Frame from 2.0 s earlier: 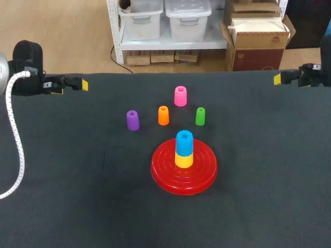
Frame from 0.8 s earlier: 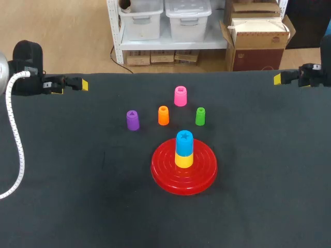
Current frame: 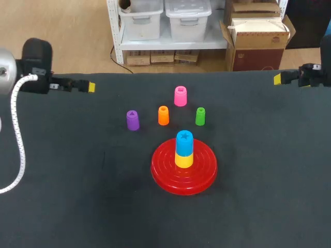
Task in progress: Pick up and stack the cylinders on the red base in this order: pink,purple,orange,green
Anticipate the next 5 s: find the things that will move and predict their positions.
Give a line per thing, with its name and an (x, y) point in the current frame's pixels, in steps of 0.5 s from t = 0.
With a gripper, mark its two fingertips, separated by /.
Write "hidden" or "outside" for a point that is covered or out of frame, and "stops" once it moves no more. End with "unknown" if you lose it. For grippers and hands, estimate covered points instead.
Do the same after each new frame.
robot's left gripper: (68, 87)/(91, 90) (74, 89)/(90, 103) (77, 88)/(80, 107) (80, 92)/(82, 110) stops
robot's right gripper: (276, 82)/(299, 84) (276, 82)/(299, 84) (276, 82)/(299, 84) (276, 82)/(299, 84) (276, 82)/(299, 84) (279, 68)/(299, 60) (227, 63)/(239, 47) (184, 75)/(186, 56) (180, 88)/(179, 69) (181, 94)/(181, 75) (180, 97)/(181, 78)

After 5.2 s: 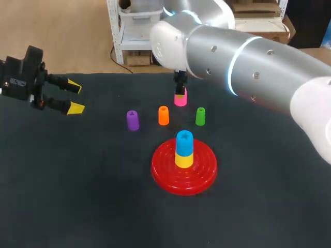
pink cylinder: (180, 96) (180, 96) (180, 97) (181, 96) (182, 93) (183, 90) (181, 101) (184, 102) (184, 110) (181, 123) (181, 125)
robot's right gripper: (180, 97)/(181, 80) (182, 94)/(182, 86) (181, 96)/(182, 87) (181, 100)/(182, 84) (180, 91)/(180, 84) (181, 77)/(178, 71) (181, 96)/(178, 90) (187, 98)/(184, 92) (184, 104)/(178, 96) (183, 120)/(178, 111) (184, 123)/(179, 113)

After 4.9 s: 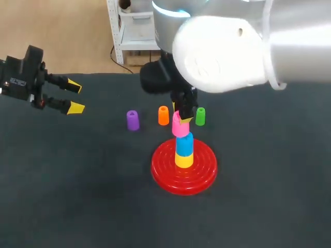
pink cylinder: (181, 124) (183, 127) (185, 130) (184, 134) (188, 136) (186, 133) stops
robot's right gripper: (183, 121)/(178, 111) (187, 127)/(183, 117) (187, 126)/(182, 117) (184, 133)/(180, 124) (191, 137)/(187, 127) (178, 106)/(166, 78) (163, 95)/(151, 69) (148, 103)/(135, 81) (139, 114)/(127, 95) (133, 119)/(124, 100) (136, 123)/(127, 104)

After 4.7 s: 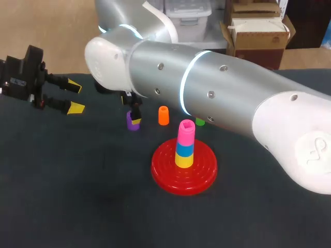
purple cylinder: (133, 120) (133, 120) (133, 120) (134, 102) (142, 79) (169, 102) (191, 121) (189, 113) (187, 108) (189, 112) (190, 117)
robot's right gripper: (135, 122)/(126, 103) (136, 124)/(128, 105) (134, 122)/(130, 111) (133, 105)/(131, 98) (139, 58)/(134, 51) (169, 97)/(164, 92) (194, 122)/(189, 116) (191, 106)/(186, 96) (192, 108)/(188, 97) (195, 113)/(189, 101) (195, 117)/(189, 106)

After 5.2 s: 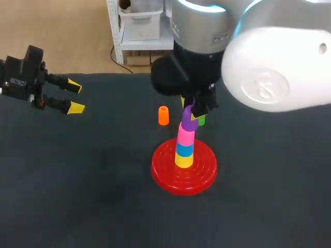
robot's right gripper: (194, 117)/(187, 106) (193, 117)/(187, 107) (191, 115)/(186, 106) (189, 118)/(183, 109) (187, 120)/(181, 111) (194, 107)/(180, 80) (193, 101)/(181, 75) (184, 107)/(176, 85) (170, 107)/(169, 87) (155, 114)/(162, 95) (155, 118)/(164, 99)

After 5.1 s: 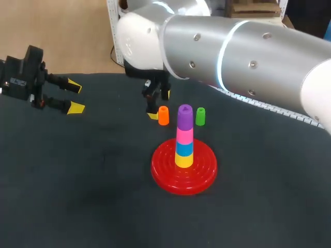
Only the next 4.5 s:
orange cylinder: (163, 116) (163, 116) (163, 116) (164, 116) (165, 117) (164, 103) (162, 80) (171, 79) (183, 84) (189, 92)
robot's right gripper: (155, 118)/(165, 100) (156, 120)/(167, 102) (158, 120)/(169, 103) (161, 118)/(167, 110) (164, 121)/(170, 113) (166, 102)/(169, 96) (165, 74)/(167, 67) (181, 77)/(182, 68) (197, 82)/(197, 73) (196, 86)/(194, 78)

